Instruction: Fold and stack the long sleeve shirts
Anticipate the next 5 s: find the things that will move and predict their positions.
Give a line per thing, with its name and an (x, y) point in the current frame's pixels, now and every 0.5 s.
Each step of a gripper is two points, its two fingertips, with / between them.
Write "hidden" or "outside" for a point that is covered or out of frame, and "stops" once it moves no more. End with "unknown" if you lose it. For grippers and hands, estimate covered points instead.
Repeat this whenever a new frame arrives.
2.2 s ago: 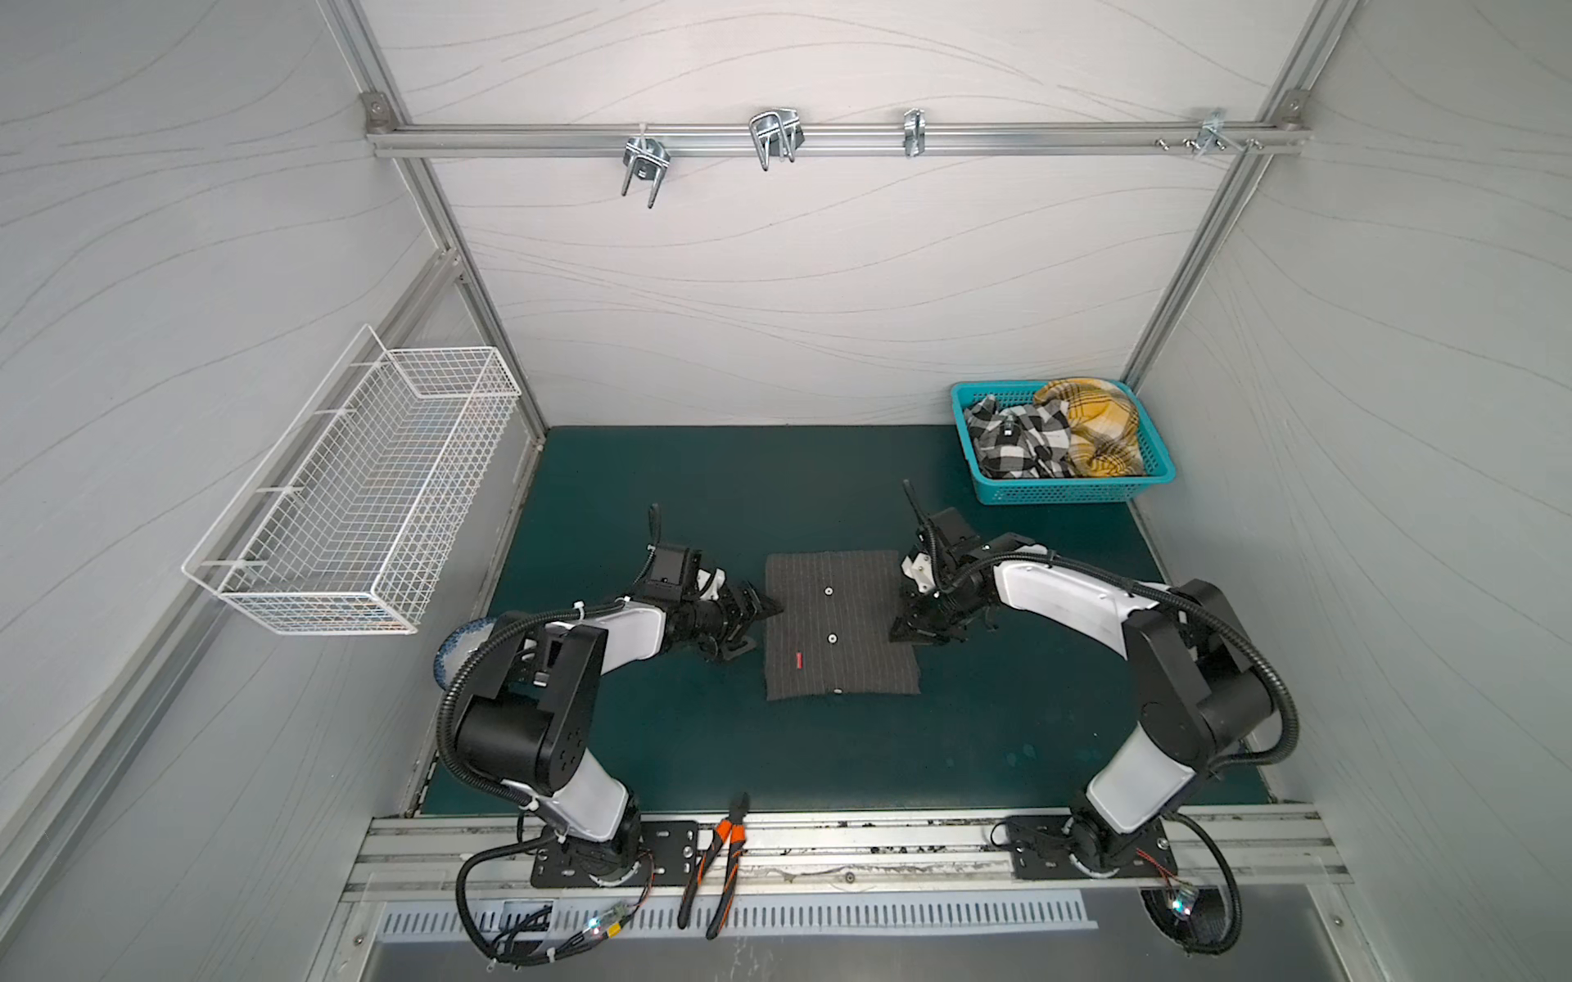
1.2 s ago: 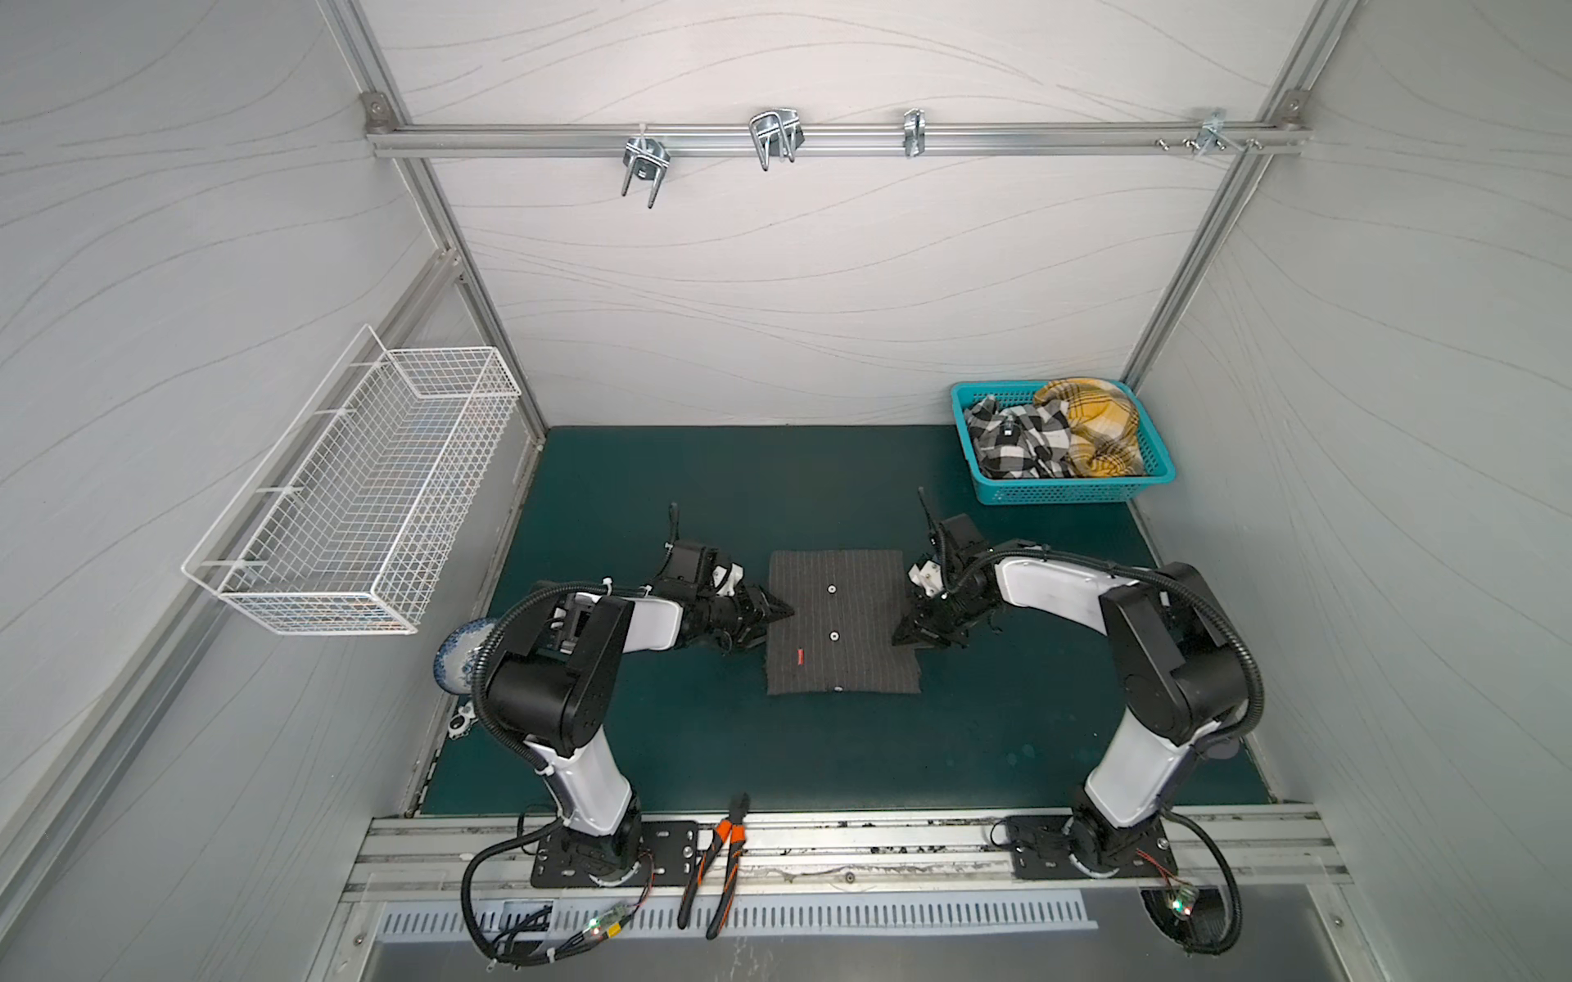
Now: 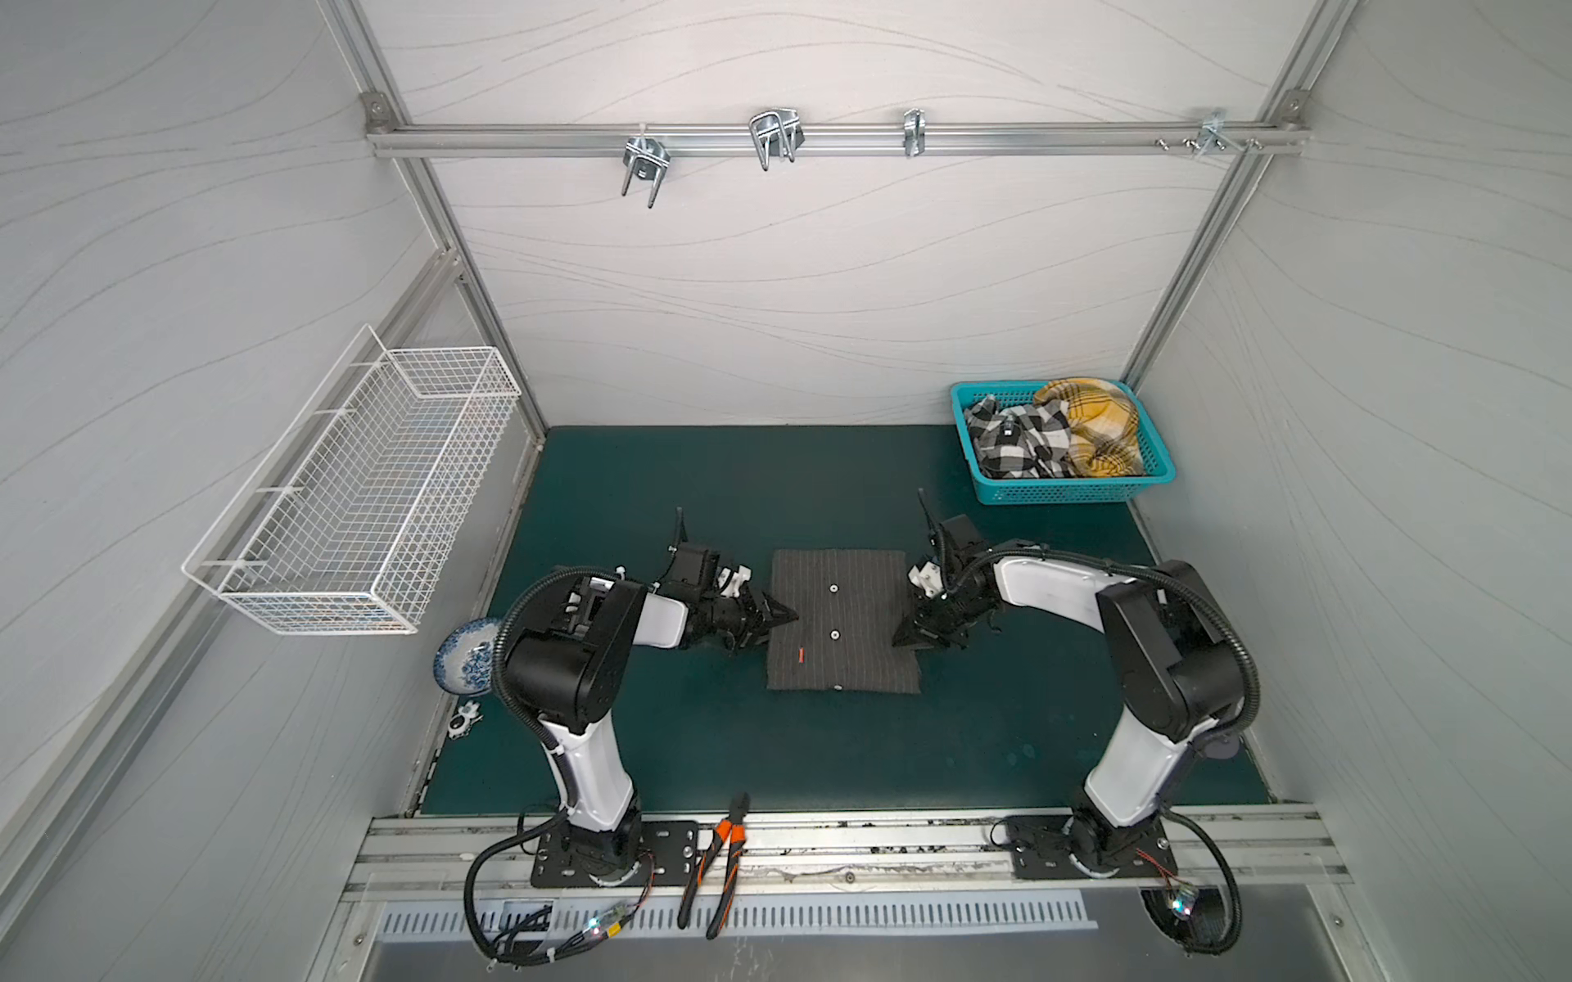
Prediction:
robot's right gripper: (894, 643)/(901, 646) (894, 643)/(901, 646) (895, 642)/(905, 646) (907, 618)/(931, 625) (900, 617)/(914, 621) (887, 643)/(898, 646) (893, 618)/(912, 623) (905, 618)/(925, 622) (903, 627)/(922, 631) (886, 633)/(904, 637) (884, 643)/(902, 647)

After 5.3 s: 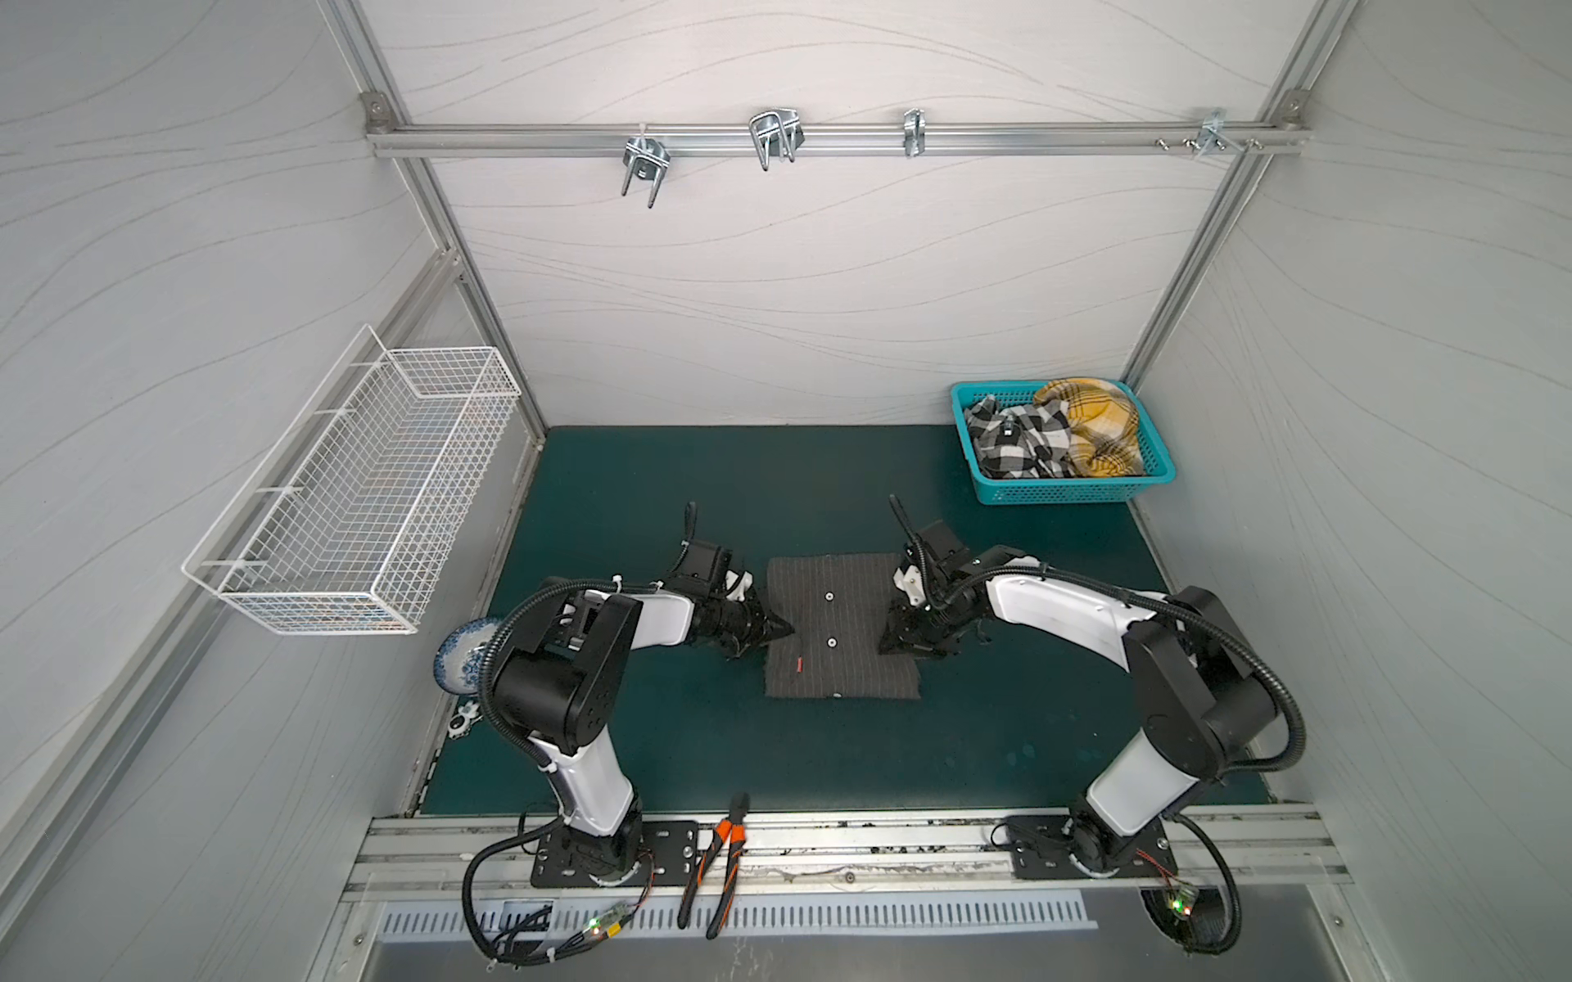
dark gray pinstriped shirt: (840, 628) (838, 628) (816, 619) (777, 594) (750, 570) (727, 595) (733, 598) (779, 611) (782, 611) (792, 622) (815, 647)
robot's left gripper: (789, 632)/(790, 631) (788, 632)/(789, 631) (777, 633)/(777, 632) (700, 554)/(701, 554) (703, 547)/(704, 548) (840, 585)/(877, 597) (744, 619)/(744, 619) (773, 614)/(784, 611) (697, 593)/(712, 584) (747, 604)/(755, 601) (756, 589)/(767, 585)
robot's right gripper: (880, 650)/(898, 653) (880, 649)/(897, 652) (888, 640)/(905, 642) (894, 625)/(911, 628) (942, 629)/(958, 637) (961, 631)/(982, 643) (895, 622)/(915, 627) (871, 605)/(895, 609) (833, 593)/(848, 592) (866, 634)/(866, 634) (902, 650)/(920, 653)

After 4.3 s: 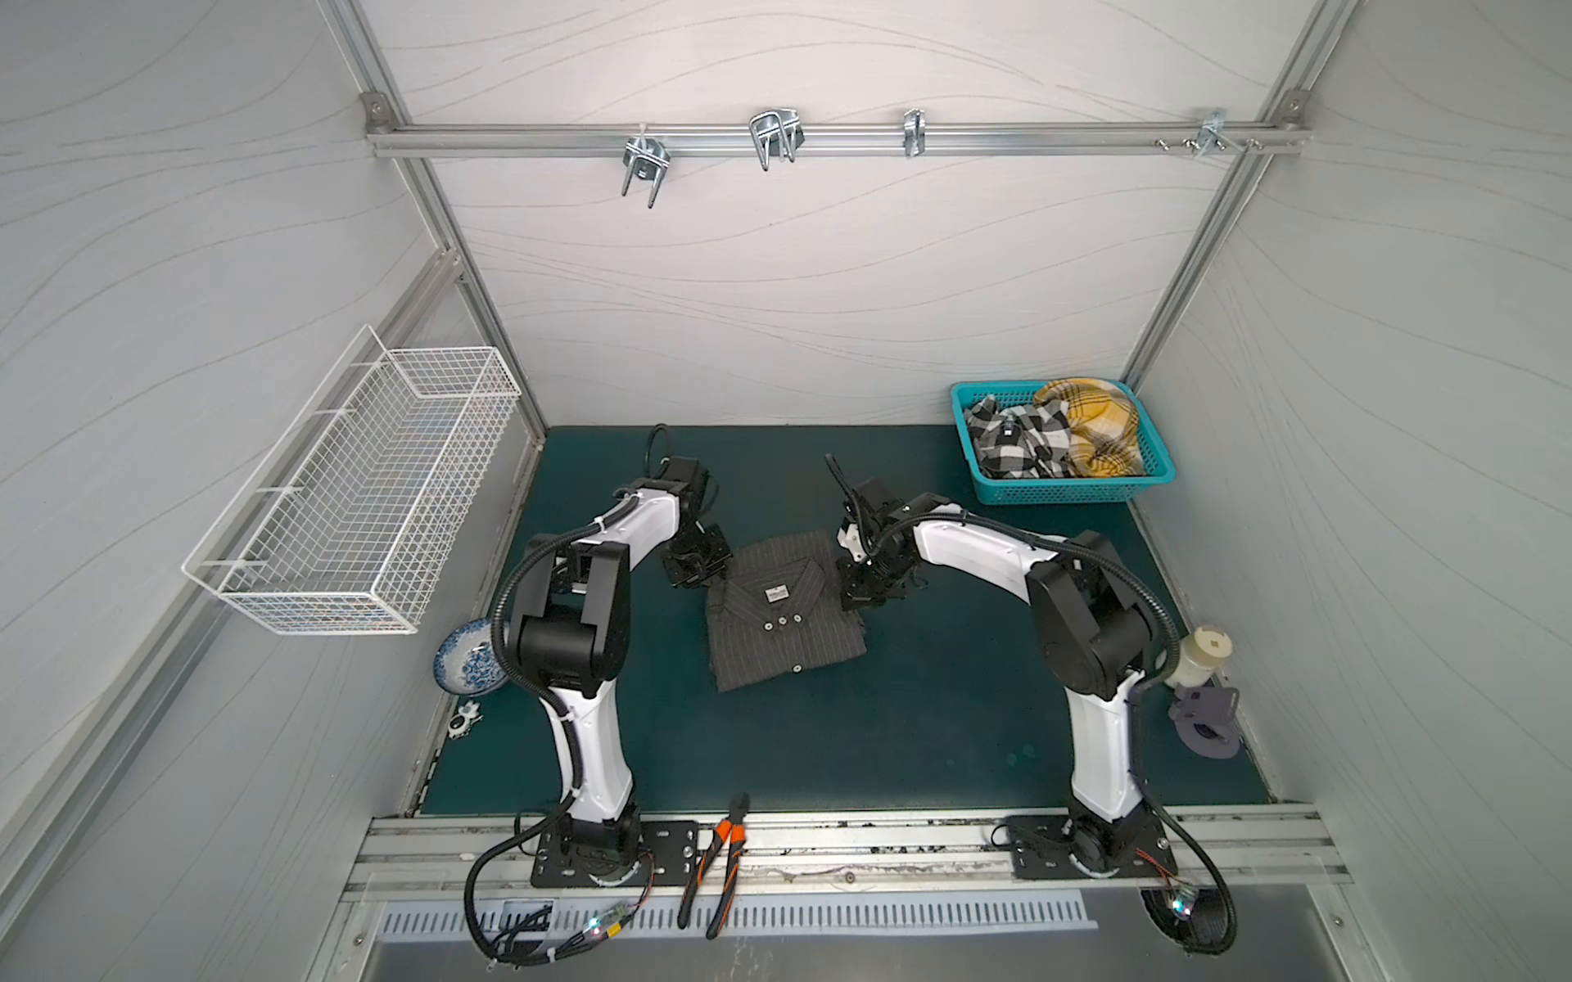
dark gray pinstriped shirt: (783, 611) (806, 637) (828, 663) (830, 658) (830, 658) (830, 658) (830, 658) (833, 631) (838, 600) stops
robot's left gripper: (714, 582)/(725, 576) (748, 613)/(761, 609) (766, 602)/(775, 599) (775, 590)/(783, 587) (749, 570)/(775, 561) (771, 626)/(791, 619) (784, 625)/(784, 625) (791, 575)/(791, 575) (796, 548)/(805, 546) (777, 586)/(783, 584) (795, 613)/(796, 613)
robot's right gripper: (844, 606)/(844, 606) (891, 662)/(902, 663) (894, 654)/(905, 654) (903, 666)/(908, 667) (875, 618)/(901, 620) (856, 624)/(877, 624) (869, 625)/(870, 625) (876, 597)/(876, 597) (880, 564)/(903, 565) (887, 610)/(900, 612) (901, 625)/(913, 629)

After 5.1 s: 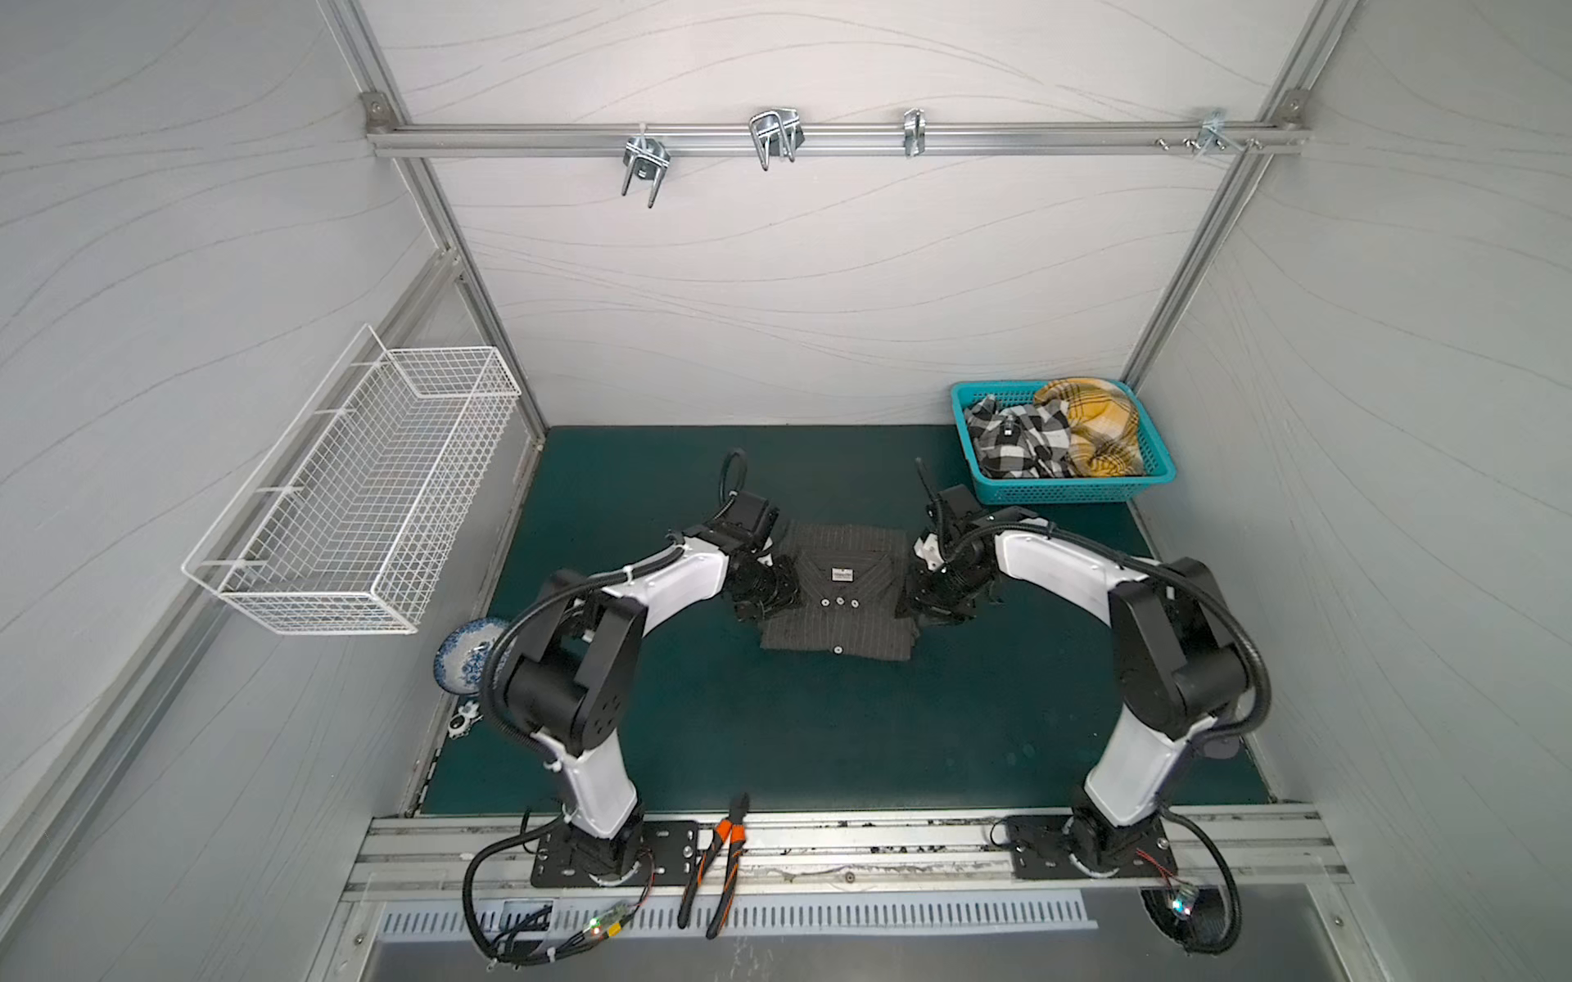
dark gray pinstriped shirt: (840, 592) (840, 589) (840, 589) (836, 588) (831, 586) (829, 580) (742, 557) (651, 515) (603, 511) stops
robot's left gripper: (791, 607)/(802, 602) (716, 596)/(750, 574) (729, 611)/(762, 586) (744, 611)/(774, 588) (760, 607)/(785, 590) (773, 596)/(775, 595) (700, 574)/(700, 573) (580, 527)/(580, 527) (531, 513)/(533, 513) (529, 527)/(586, 514) (589, 581)/(651, 563)
robot's right gripper: (897, 615)/(919, 621) (888, 604)/(920, 616) (887, 606)/(916, 619) (876, 618)/(901, 629) (870, 609)/(893, 623) (913, 606)/(942, 617) (932, 622)/(962, 632) (926, 635)/(953, 646) (917, 635)/(943, 646) (931, 574)/(966, 588) (989, 565)/(1047, 583)

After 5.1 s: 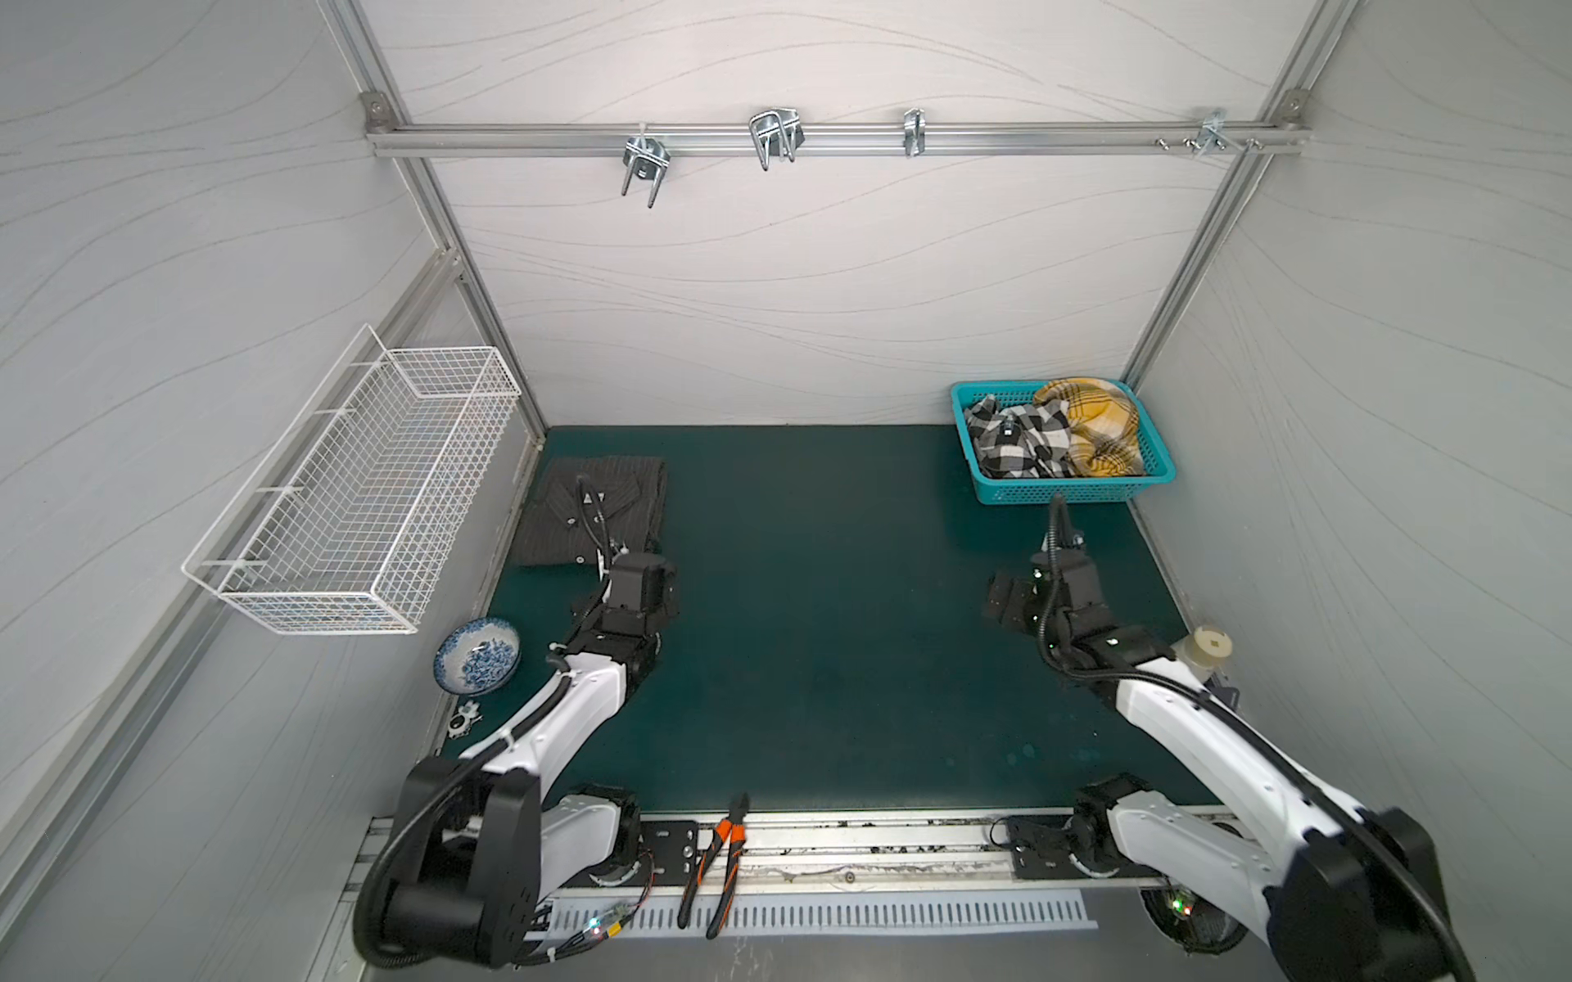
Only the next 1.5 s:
robot's left gripper: (587, 597)/(648, 581) (579, 583)/(636, 562) (610, 571)/(666, 562) (610, 564)/(667, 556)
robot's right gripper: (996, 581)/(1056, 598) (1028, 571)/(1088, 584) (994, 557)/(1049, 558) (990, 556)/(1045, 556)

